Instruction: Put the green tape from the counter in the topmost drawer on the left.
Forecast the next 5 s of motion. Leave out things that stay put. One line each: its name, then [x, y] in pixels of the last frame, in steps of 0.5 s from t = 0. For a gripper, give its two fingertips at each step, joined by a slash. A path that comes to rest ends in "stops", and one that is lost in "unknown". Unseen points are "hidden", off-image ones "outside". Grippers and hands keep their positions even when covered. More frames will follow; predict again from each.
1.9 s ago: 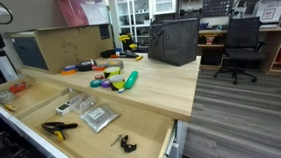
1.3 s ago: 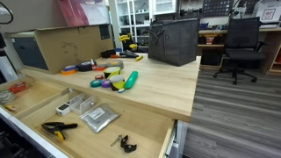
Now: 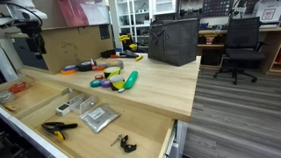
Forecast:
gripper: [41, 59]/[45, 54] [59, 62]/[64, 57] [73, 65]/[77, 61] [73, 64]/[77, 60] [74, 64]/[78, 61] [79, 72]/[83, 68] [82, 80]/[86, 75] [88, 86]/[92, 80] [90, 86]/[94, 80] [91, 90]/[95, 84] [93, 85]/[97, 79]

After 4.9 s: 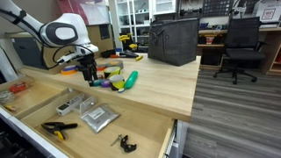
green tape roll: [96, 83] [96, 83] [96, 83] [97, 83] [95, 82] [81, 78] [66, 75] [59, 75] [55, 75] [48, 76] [37, 79]
gripper: [93, 86]/[96, 80] [93, 86]/[96, 80] [95, 90]/[98, 84] [97, 87]/[99, 84] [95, 85]/[96, 84] [82, 82]/[82, 80] [67, 77]/[67, 76] [59, 77]/[59, 76] [60, 78]/[60, 77] [54, 78]/[53, 77] [38, 79]/[36, 79]

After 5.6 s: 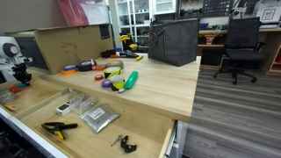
green tape roll: [22, 85] [16, 88] [18, 89] [18, 90] [13, 91] [15, 89] [17, 89] [18, 90] stops
gripper: [29, 86]/[26, 86] [23, 88]/[20, 89] [25, 90]/[21, 90] [25, 90]/[22, 91] [20, 91]/[16, 91] [22, 88]/[19, 88] [24, 88]/[21, 88] [24, 90]/[21, 91] [24, 90]/[21, 90] [25, 89]/[19, 91] [27, 87]/[16, 88]

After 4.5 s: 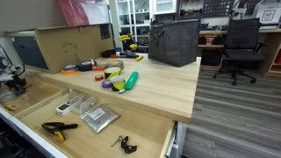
gripper: [25, 90]/[19, 91] [27, 87]/[16, 89] [24, 84]/[13, 85] [15, 78]/[4, 77] [6, 69]/outside [1, 65]/outside outside [0, 70]/outside [9, 73]/[6, 72] [21, 72]/[16, 71] [29, 75]/[23, 74]

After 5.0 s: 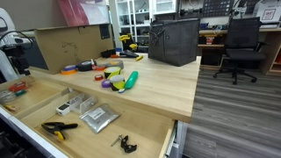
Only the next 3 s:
gripper: [29, 75]/[23, 74] [40, 73]/[33, 72] [48, 69]/[38, 69] [49, 58]/[38, 58] [40, 52]/[30, 51] [35, 45]/[25, 44] [29, 39]/[21, 37]

